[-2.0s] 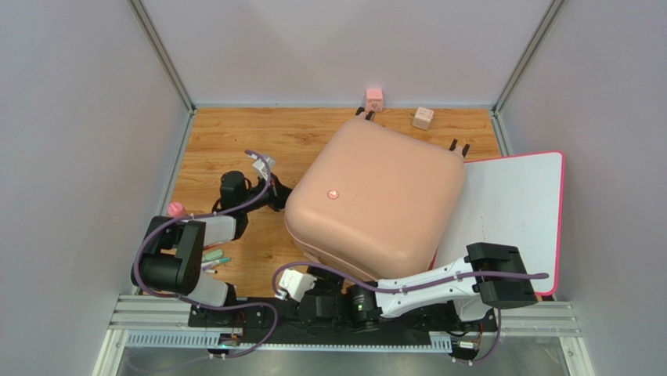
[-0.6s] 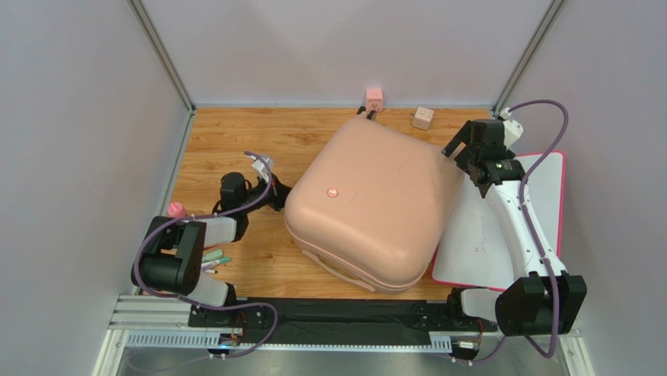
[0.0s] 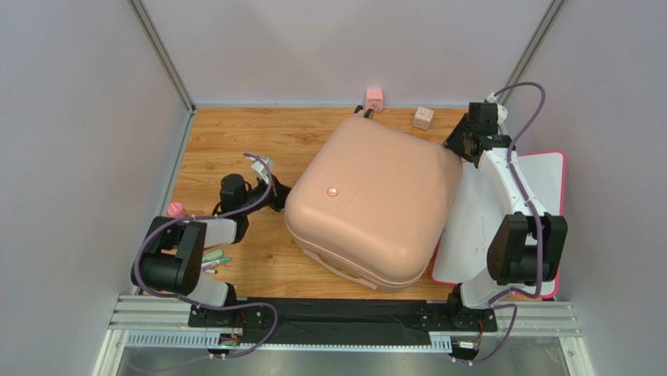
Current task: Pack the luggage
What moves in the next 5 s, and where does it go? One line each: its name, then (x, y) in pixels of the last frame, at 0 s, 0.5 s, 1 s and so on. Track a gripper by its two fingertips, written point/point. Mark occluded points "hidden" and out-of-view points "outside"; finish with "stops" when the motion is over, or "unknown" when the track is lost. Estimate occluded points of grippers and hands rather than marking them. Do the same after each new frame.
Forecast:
pink hard-shell suitcase: (373, 201) (373, 192) (372, 185) stops
robot's left gripper: (301, 192)/(301, 192) (302, 197)/(302, 197) (304, 198)/(304, 198) (306, 183)/(306, 183) (302, 190)/(302, 190) (305, 212)/(305, 212) (304, 219)/(304, 219) stops
robot's right gripper: (448, 143)/(459, 151) (426, 116)/(437, 121) (423, 112)/(434, 115) (430, 106)/(443, 109) (417, 101)/(429, 102) (367, 105)/(377, 102) (326, 127)/(326, 127) (317, 111)/(324, 111) (309, 109)/(320, 108) (287, 116)/(301, 114) (288, 120)/(302, 117)

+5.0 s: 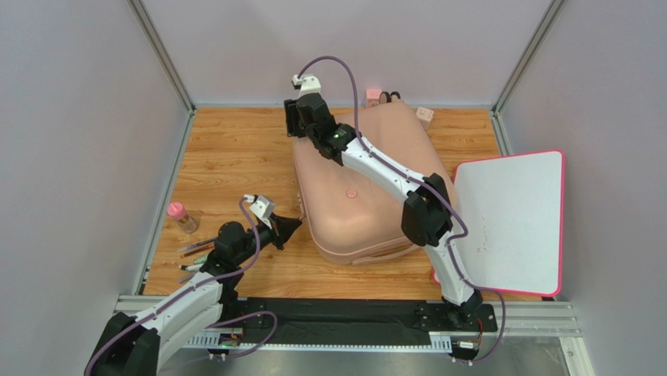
pink hard-shell suitcase: (371, 182) (371, 182) (371, 182) (371, 182) (371, 182) (370, 181) (366, 175) (363, 171) (360, 167) (357, 164) (357, 161)
robot's left gripper: (301, 221)/(301, 221) (302, 221)/(302, 221) (303, 219)/(303, 219) (303, 219)/(303, 219) (302, 219)/(302, 219) (301, 219)/(301, 219) (295, 214)/(295, 214) (291, 211)/(291, 211) (291, 211)/(291, 211) (288, 209)/(288, 209) (287, 204)/(287, 204)
robot's right gripper: (289, 122)/(302, 119) (289, 191)/(303, 182) (351, 271)/(360, 262) (358, 270)/(369, 261) (364, 260)/(381, 249) (364, 263)/(381, 250) (352, 263)/(365, 248) (343, 260)/(355, 245) (341, 254)/(353, 238) (340, 243)/(345, 236) (340, 238)/(340, 237)

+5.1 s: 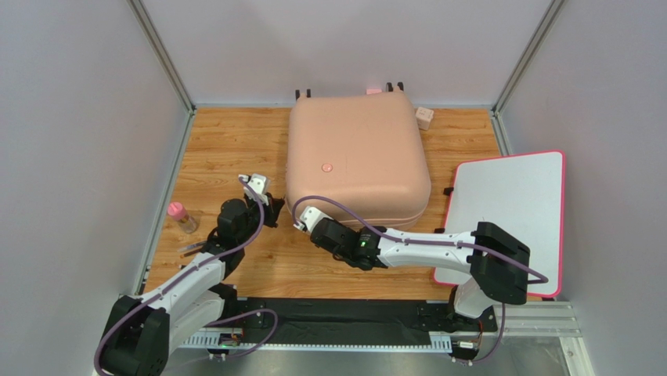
robot's left gripper: (283, 200)/(283, 200) (287, 193)/(287, 193) (287, 184)/(287, 184) (290, 174)/(290, 174) (282, 172)/(288, 173) (253, 178)/(272, 176) (262, 186)/(277, 184) (278, 184)/(292, 182) (279, 188)/(294, 189) (291, 203)/(305, 206) (295, 206)/(308, 211)
robot's right gripper: (340, 238)/(340, 237) (339, 238)/(339, 238) (336, 238)/(337, 237) (332, 234)/(332, 234) (331, 240)/(337, 233) (334, 258)/(353, 233) (419, 141)/(452, 150) (434, 140)/(459, 157) (415, 121)/(440, 131) (338, 119)/(365, 114) (352, 158)/(379, 152)

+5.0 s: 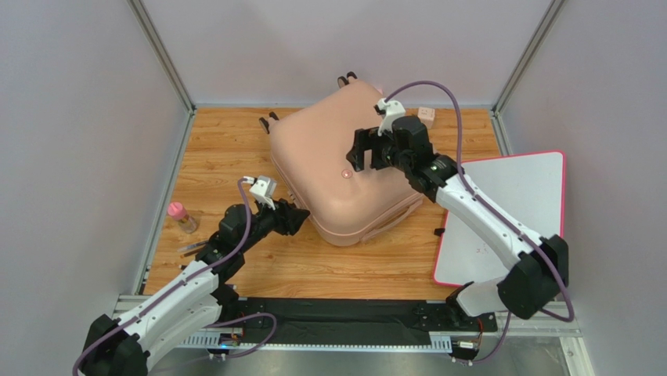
robot's left gripper: (296, 205)/(309, 211) (280, 209)/(298, 214) (273, 213)/(292, 217) (272, 215)/(292, 218) (273, 215)/(293, 220) (276, 216)/(297, 223) (278, 215)/(299, 224) (287, 219)/(305, 231) (305, 215)/(318, 228) (313, 221)/(325, 234) (315, 216)/(326, 227)
robot's right gripper: (348, 155)/(375, 149) (404, 189)/(436, 190) (426, 193)/(461, 198) (433, 188)/(466, 197) (404, 217)/(427, 228) (395, 214)/(413, 229) (394, 219)/(398, 222) (411, 217)/(411, 218) stops

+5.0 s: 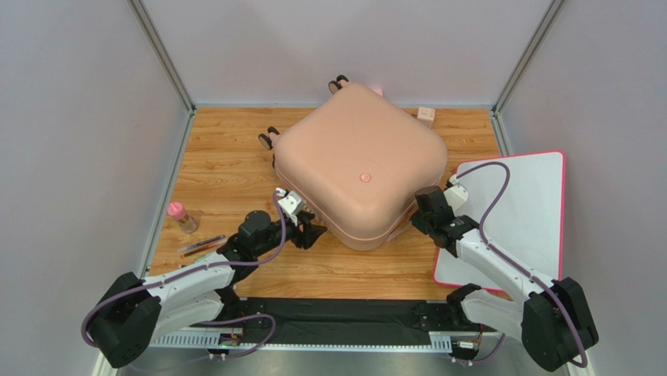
robot's left gripper: (315, 216)/(327, 227) (318, 214)/(330, 225) (326, 220)/(326, 220) (317, 216)/(317, 216) (307, 208)/(307, 208) (302, 199)/(302, 199) (297, 195)/(297, 195) (291, 191)/(291, 191) (265, 181)/(265, 181) (296, 201)/(308, 208) (310, 205)/(323, 217)
robot's right gripper: (416, 216)/(416, 217) (415, 216)/(416, 217) (416, 216)/(417, 216) (416, 217)/(417, 218) (416, 218)/(417, 218) (413, 219)/(413, 219) (411, 219)/(411, 219) (410, 218)/(410, 219) (421, 215)/(422, 216) (431, 210)/(432, 210) (432, 207)/(433, 208)

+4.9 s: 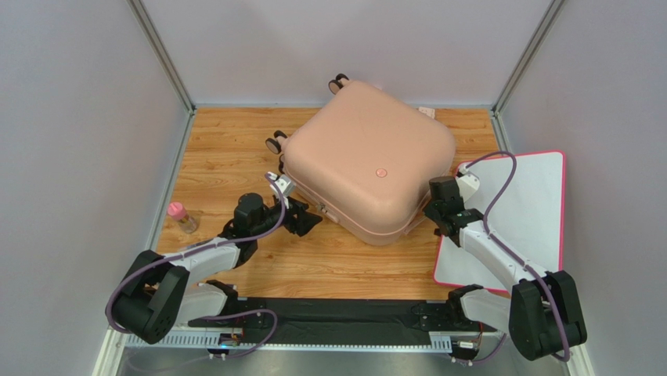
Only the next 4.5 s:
robot's left gripper: (309, 206)/(321, 217) (317, 199)/(329, 211) (321, 201)/(326, 205) (325, 201)/(325, 201) (318, 202)/(318, 202) (313, 199)/(313, 199) (306, 194)/(306, 194) (279, 180)/(279, 180) (278, 183)/(280, 183) (259, 154)/(277, 147)

